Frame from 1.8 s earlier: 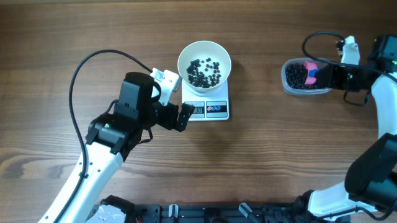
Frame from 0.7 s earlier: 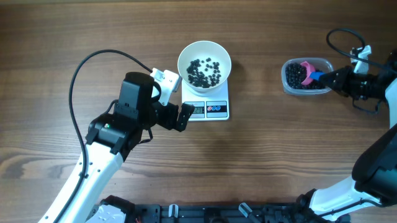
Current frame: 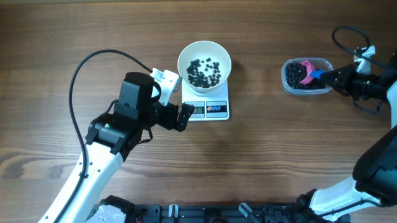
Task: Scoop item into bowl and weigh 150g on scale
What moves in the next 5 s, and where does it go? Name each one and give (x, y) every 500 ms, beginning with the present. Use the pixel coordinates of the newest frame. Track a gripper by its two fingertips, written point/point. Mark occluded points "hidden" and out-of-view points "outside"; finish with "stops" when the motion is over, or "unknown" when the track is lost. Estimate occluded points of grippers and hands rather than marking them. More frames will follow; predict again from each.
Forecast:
pink scoop with blue handle: (310, 73) (309, 72) (303, 65) (293, 58) (231, 55) (210, 49) (219, 54) (214, 54) (211, 43) (265, 55) (317, 70)
right gripper: (321, 74)/(321, 77) (328, 76)/(327, 79) (325, 70)/(323, 74) (318, 65)/(316, 69) (258, 56)/(257, 61) (232, 50)/(232, 55) (233, 56)/(233, 59) (226, 58)/(226, 61) (223, 51)/(222, 55) (276, 61)/(275, 64) (326, 71)/(326, 75)

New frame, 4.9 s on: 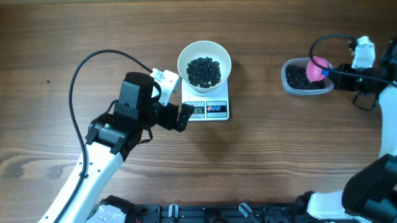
pink scoop with blue handle: (319, 70) (310, 70) (306, 74) (305, 74) (306, 73) (311, 70) (318, 65) (296, 56) (228, 58) (207, 58) (210, 49)
right gripper: (329, 72)/(329, 76) (315, 70)/(315, 74) (313, 74)/(313, 78) (313, 74)/(313, 78) (317, 73)/(316, 77) (326, 72)/(325, 77) (339, 69)/(337, 74) (320, 62)/(318, 67) (251, 58)/(250, 62) (223, 59)/(222, 63) (223, 56)/(222, 59)

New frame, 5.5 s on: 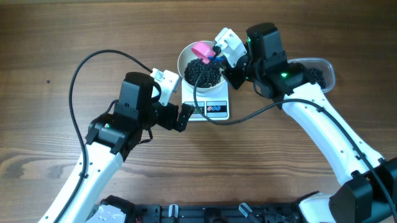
pink scoop with blue handle: (206, 53) (304, 46) (320, 59) (315, 77) (306, 79) (305, 76) (305, 73) (306, 71) (312, 68) (314, 60) (277, 54)
right gripper: (220, 59)/(219, 63) (316, 53)/(314, 56) (327, 62)/(326, 66) (318, 76)/(318, 79) (315, 79)/(314, 82) (314, 77)/(313, 81) (314, 73)/(314, 77) (318, 72)/(317, 76) (329, 71)/(327, 76) (336, 67)/(334, 72) (302, 59)/(300, 64)

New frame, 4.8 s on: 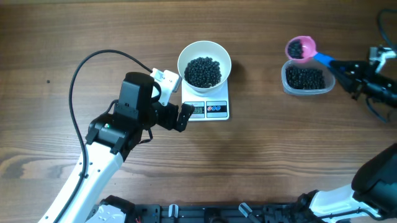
pink scoop with blue handle: (306, 51) (233, 57) (213, 55) (212, 45) (209, 47) (207, 48) (219, 51) (293, 57) (318, 62) (310, 67) (303, 73)
right gripper: (331, 61)/(328, 66) (259, 57)/(258, 62) (224, 56)/(223, 60) (224, 53)/(223, 56) (222, 54)/(221, 58) (220, 56)/(219, 59) (232, 58)/(231, 62) (302, 62)/(301, 66) (325, 66)/(324, 70) (316, 69)/(315, 73) (307, 73)/(307, 77)

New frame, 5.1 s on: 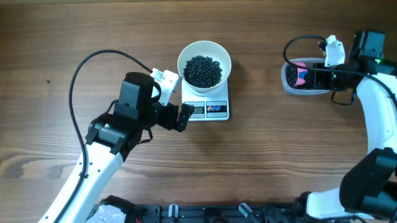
pink scoop with blue handle: (301, 74) (310, 75) (319, 73) (304, 57) (244, 51) (205, 59) (207, 59) (210, 59) (211, 58) (209, 56) (208, 56)
right gripper: (305, 74)/(305, 77) (319, 76)/(318, 79) (333, 76)/(332, 80) (325, 63)/(323, 67) (266, 55)/(265, 59) (222, 60)/(221, 64) (224, 61)/(223, 65) (226, 62)/(225, 65) (225, 61)/(224, 65) (223, 59)/(223, 63) (223, 59)/(222, 63)

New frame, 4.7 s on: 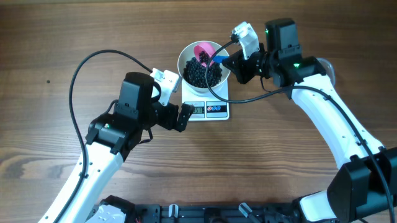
pink scoop with blue handle: (208, 56) (208, 56) hidden hidden hidden hidden hidden (210, 58) (209, 64) (206, 61) (210, 53)
right gripper: (223, 59)/(222, 63) (223, 59)/(222, 63) (251, 63)/(251, 67) (281, 68)/(281, 71) (312, 72)/(312, 76) (281, 68)/(281, 72) (246, 63)/(245, 67) (222, 62)/(222, 65) (221, 67)/(220, 70) (218, 63)/(218, 67) (222, 57)/(221, 61)

